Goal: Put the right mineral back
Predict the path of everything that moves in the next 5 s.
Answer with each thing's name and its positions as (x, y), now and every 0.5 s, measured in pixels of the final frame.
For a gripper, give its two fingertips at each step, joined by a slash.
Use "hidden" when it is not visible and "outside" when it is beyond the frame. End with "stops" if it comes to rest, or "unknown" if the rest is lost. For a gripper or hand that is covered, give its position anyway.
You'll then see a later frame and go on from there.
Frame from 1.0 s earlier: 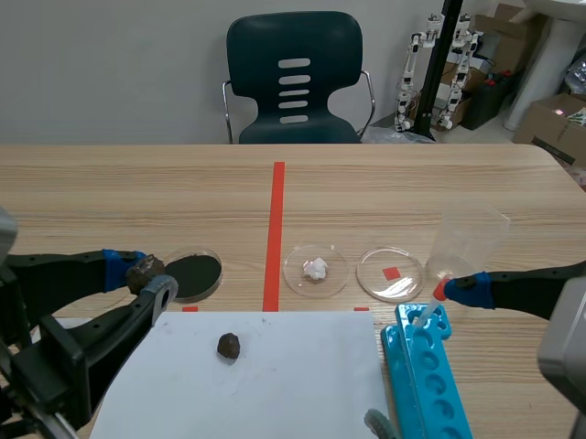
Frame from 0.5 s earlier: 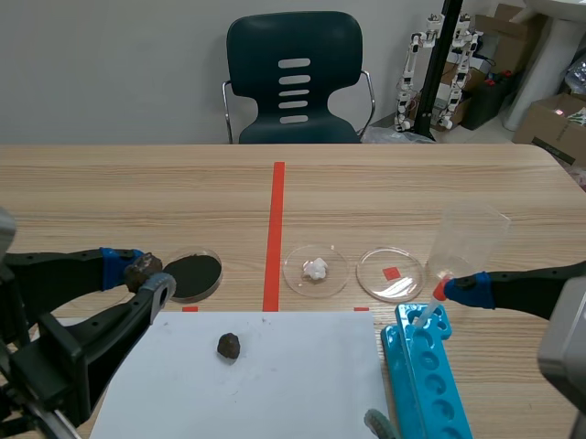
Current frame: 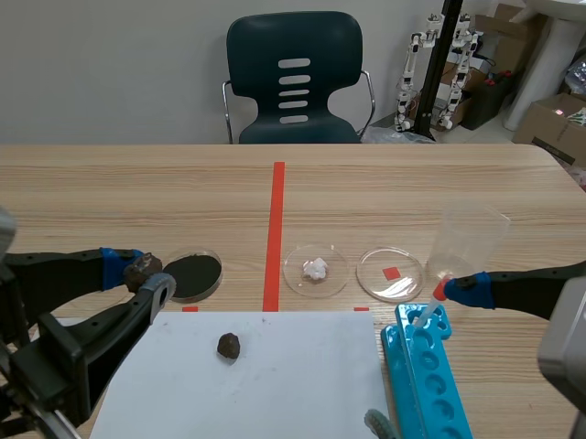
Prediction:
brown mineral rock: (143, 273) (143, 278) (154, 310) (211, 359) hidden hidden hidden hidden hidden hidden hidden
robot's left gripper: (142, 267)/(155, 278) (142, 268)/(155, 278) (153, 300)/(165, 310) (206, 354)/(215, 364) (249, 342)/(258, 349) (288, 336)/(299, 340) (307, 338)/(318, 342) (309, 338)/(319, 342) (309, 340)/(319, 343) (305, 338)/(325, 345) (277, 329)/(346, 351)

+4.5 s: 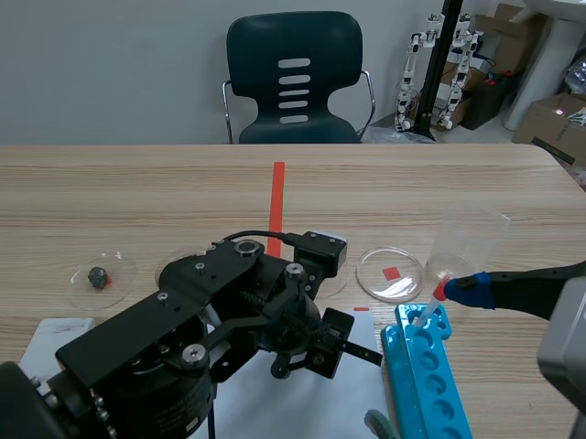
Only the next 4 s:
robot's left gripper: (305, 338)/(325, 345) (277, 329)/(346, 351) (270, 301)/(341, 322) (247, 299)/(318, 325) stops

